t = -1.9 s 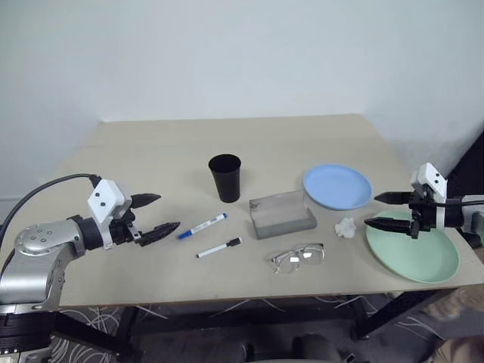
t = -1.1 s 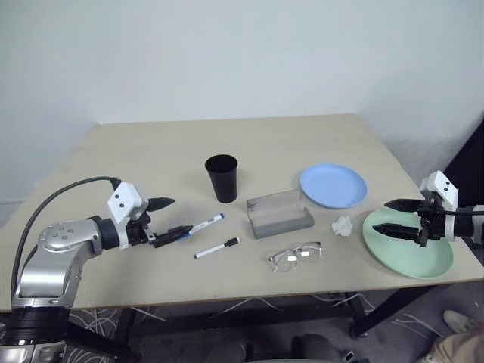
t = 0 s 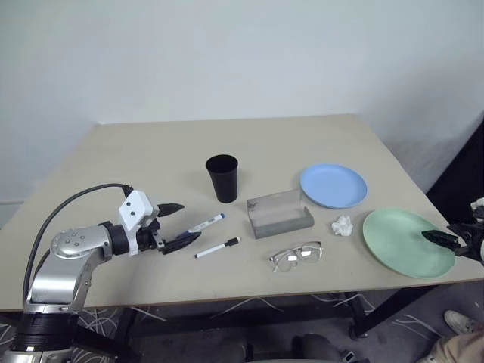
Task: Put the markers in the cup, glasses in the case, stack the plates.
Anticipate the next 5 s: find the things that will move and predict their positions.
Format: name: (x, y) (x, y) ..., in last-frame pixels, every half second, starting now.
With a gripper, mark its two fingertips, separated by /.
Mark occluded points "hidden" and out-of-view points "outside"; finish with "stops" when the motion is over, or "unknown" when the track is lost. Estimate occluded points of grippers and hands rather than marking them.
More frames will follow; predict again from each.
green plate: (409, 244) (409, 244) (406, 244) (401, 234) (372, 197) (350, 170) (345, 172) (336, 178) (329, 178) (327, 180) (327, 184)
right gripper: (446, 227)/(421, 233) (455, 240)/(431, 240) (444, 243)/(432, 240) (435, 233)/(429, 230) (406, 198)/(402, 195) (383, 169)/(380, 169) (376, 167)/(373, 166) (364, 172)/(361, 168) (357, 172)/(354, 167) (348, 172)/(344, 173) (353, 167)/(348, 171)

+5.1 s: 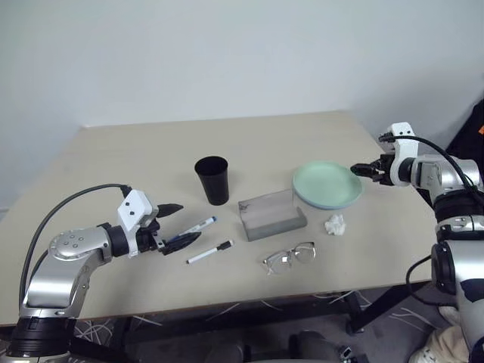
crumpled white tissue: (336, 225) (336, 225) (336, 225) (335, 220) (330, 195) (325, 170) (327, 178) (320, 188) (324, 189) stops
left gripper: (183, 206)/(201, 232) (183, 207)/(201, 232) (183, 207)/(201, 233) (183, 207)/(201, 233) (184, 206)/(202, 231) (184, 204)/(203, 230) (185, 205)/(203, 231) (185, 206)/(203, 232) (209, 200)/(226, 228) (259, 205)/(273, 233) (283, 223)/(293, 249)
right gripper: (355, 166)/(350, 169) (349, 185)/(341, 193) (342, 204)/(333, 217) (338, 213)/(327, 226) (332, 190)/(323, 200) (325, 168)/(319, 174) (324, 172)/(321, 178) (326, 168)/(317, 187) (339, 146)/(321, 166) (349, 170)/(348, 200) (352, 180)/(357, 213)

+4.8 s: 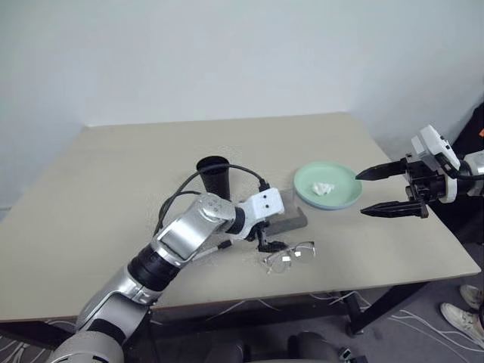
clear-framed glasses: (290, 257) (290, 257) (290, 257) (292, 256) (290, 236) (288, 216) (285, 205) (280, 210) (278, 217) (278, 221) (278, 222)
left gripper: (277, 220)/(288, 246) (292, 228)/(299, 255) (293, 239)/(297, 251) (292, 246)/(294, 251) (289, 226)/(291, 231) (285, 206)/(288, 211) (282, 195)/(284, 200) (278, 202)/(280, 206) (275, 207)/(279, 217) (277, 188)/(285, 208) (270, 155)/(278, 175)
right gripper: (355, 178)/(360, 211) (349, 182)/(352, 216) (347, 185)/(349, 217) (346, 183)/(348, 216) (345, 184)/(346, 216) (343, 184)/(345, 216) (342, 185)/(344, 217) (342, 185)/(343, 217) (340, 185)/(342, 217) (339, 184)/(341, 215) (337, 182)/(339, 213)

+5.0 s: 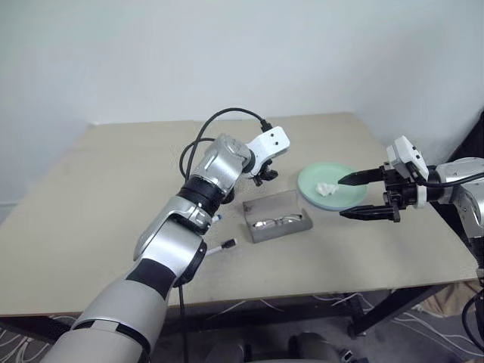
left gripper: (270, 155)/(278, 175) (263, 176)/(267, 185) (272, 197)/(275, 202) (273, 213)/(276, 217) (258, 199)/(264, 208) (227, 188)/(235, 207) (202, 196)/(210, 214) (199, 211)/(202, 228) (200, 215)/(204, 228) (202, 219)/(205, 228) (203, 222)/(206, 227)

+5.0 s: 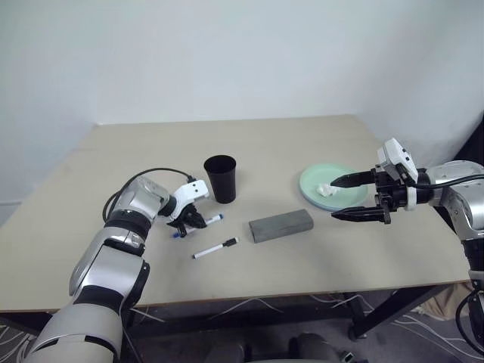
blue-capped marker: (198, 226) (208, 232) (234, 190) (220, 135) (217, 126) (221, 144) (222, 152) (224, 167) (223, 175) stops
left gripper: (203, 222)/(206, 227) (212, 227)/(215, 233) (239, 186)/(241, 190) (221, 133)/(226, 135) (216, 123)/(222, 125) (219, 141)/(225, 143) (220, 147)/(227, 150) (216, 146)/(235, 151) (214, 163)/(233, 180) (217, 200)/(224, 228) (215, 221)/(221, 247)
right gripper: (330, 184)/(331, 215) (330, 184)/(331, 215) (329, 184)/(330, 215) (328, 181)/(329, 212) (327, 175)/(326, 206) (326, 169)/(323, 198) (326, 163)/(322, 192) stops

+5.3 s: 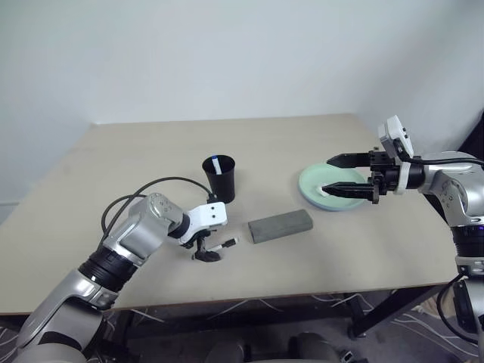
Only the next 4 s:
black-capped marker: (215, 249) (215, 249) (227, 227) (243, 199) (229, 124) (222, 130) (223, 147) (223, 172) (224, 178)
left gripper: (214, 233)/(220, 259) (216, 240)/(221, 253) (229, 221)/(232, 227) (244, 193)/(247, 197) (229, 120)/(233, 123) (221, 126)/(227, 128) (222, 142)/(228, 144) (218, 146)/(234, 151) (217, 141)/(240, 152)

